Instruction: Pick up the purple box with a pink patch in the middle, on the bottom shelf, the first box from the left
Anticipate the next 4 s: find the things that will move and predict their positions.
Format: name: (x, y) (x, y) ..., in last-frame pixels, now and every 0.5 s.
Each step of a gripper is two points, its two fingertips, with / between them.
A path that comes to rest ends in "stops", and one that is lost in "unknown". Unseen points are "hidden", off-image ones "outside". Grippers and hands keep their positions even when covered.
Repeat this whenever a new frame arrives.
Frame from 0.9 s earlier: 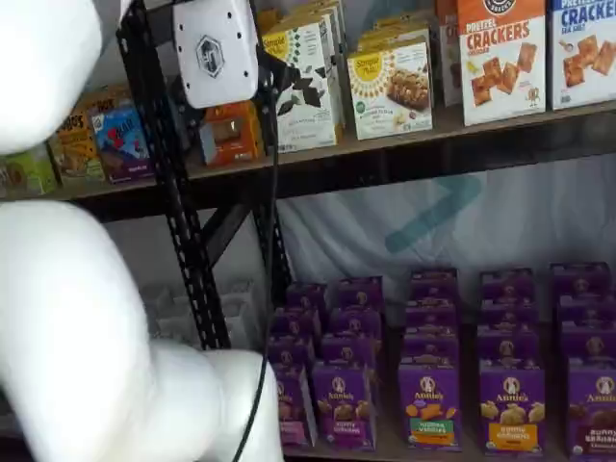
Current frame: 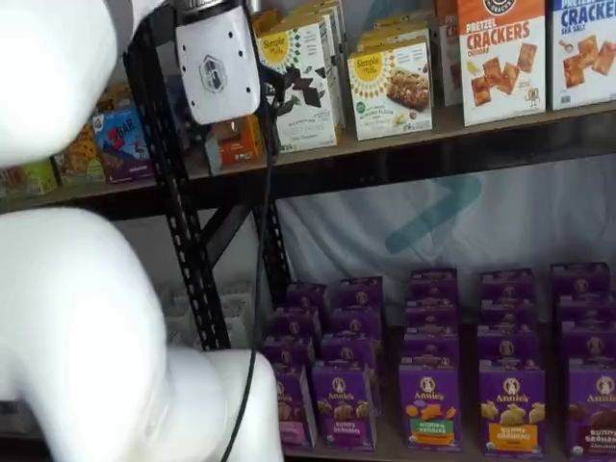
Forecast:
gripper: (217, 165)/(271, 157) (218, 197)/(270, 191) (219, 240)/(268, 238) (220, 279)/(266, 281) (225, 310)/(270, 313) (234, 347)/(276, 348) (249, 381)/(289, 382) (258, 400)/(298, 402) (267, 407)/(305, 408)

